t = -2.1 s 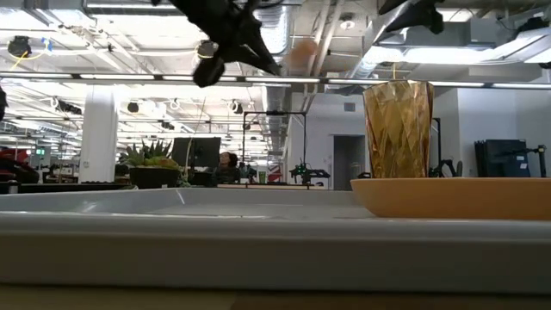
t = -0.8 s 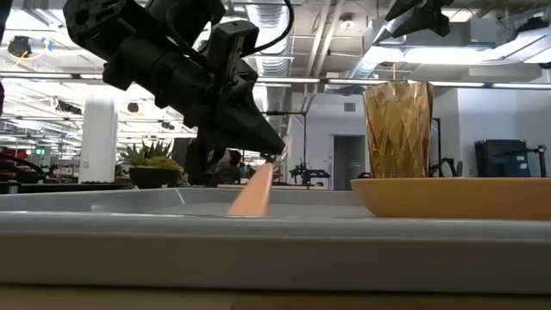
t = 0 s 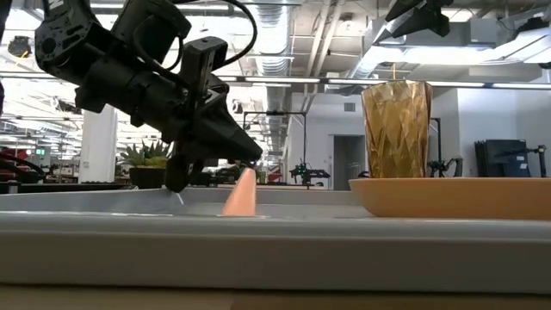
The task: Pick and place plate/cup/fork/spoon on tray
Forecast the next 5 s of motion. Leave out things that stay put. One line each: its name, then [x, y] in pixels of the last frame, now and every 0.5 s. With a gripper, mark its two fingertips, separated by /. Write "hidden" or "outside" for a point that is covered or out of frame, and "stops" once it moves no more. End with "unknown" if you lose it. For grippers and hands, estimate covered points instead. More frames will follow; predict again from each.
fork with peach handle: [242, 193] [244, 195] [238, 198] [231, 201] [232, 202] [229, 209] stops
robot's left gripper: [260, 157]/[260, 157] [267, 169]/[267, 169] [254, 184]/[254, 184] [246, 192]/[250, 188] [247, 193]/[256, 183] [248, 182]/[263, 165] [158, 145]/[175, 138] [105, 182]/[132, 181] [100, 201]/[126, 201] [104, 204]/[108, 204] [127, 193]/[130, 193]

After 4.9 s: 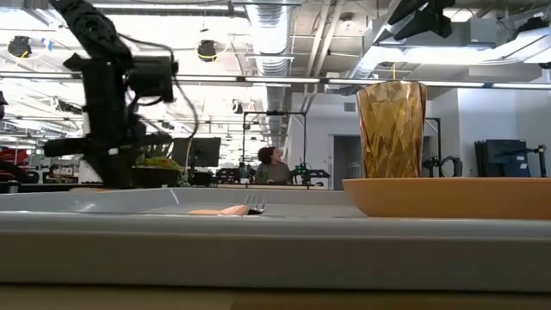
spoon with yellow handle: [105, 193] [140, 150] [184, 125] [190, 144] [176, 166] [168, 185] [162, 192] [163, 199] [184, 205] stops
robot's left gripper: [117, 198]/[120, 197] [162, 160]/[166, 158] [198, 135]/[204, 132] [223, 171]/[231, 169] [190, 192]/[198, 190] [183, 201]/[191, 199] [179, 208]/[187, 206] [181, 212]/[191, 209] [177, 213]/[198, 208] [191, 130]/[216, 120] outside
robot's right gripper: [389, 24]/[395, 40] [390, 25]/[396, 41] [391, 26]/[397, 41] [395, 29]/[401, 44] [395, 29]/[401, 44] [395, 29]/[401, 44] [395, 29]/[401, 44] [395, 29]/[401, 44] [396, 29]/[401, 44] [391, 26]/[397, 41] outside/[391, 12]

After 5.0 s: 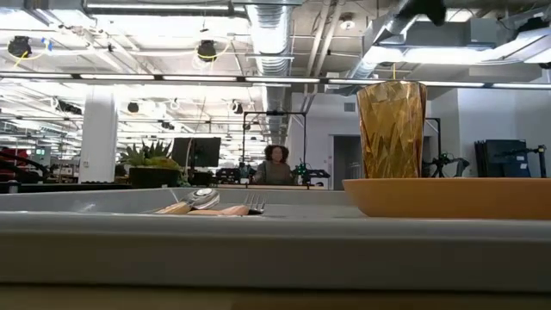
robot's left gripper: outside outside [135, 24]/[131, 7] [135, 66]/[133, 51] [138, 71]/[134, 56] [138, 71]/[135, 57] [138, 72]/[135, 57] [138, 57]/[133, 41] outside [97, 25]/[91, 13] [96, 56]/[94, 45]
robot's right gripper: [390, 5]/[393, 22] outside [435, 5]/[426, 29] [438, 40]/[428, 63] [434, 58]/[423, 78] [433, 66]/[423, 86] [433, 74]/[424, 93] stops

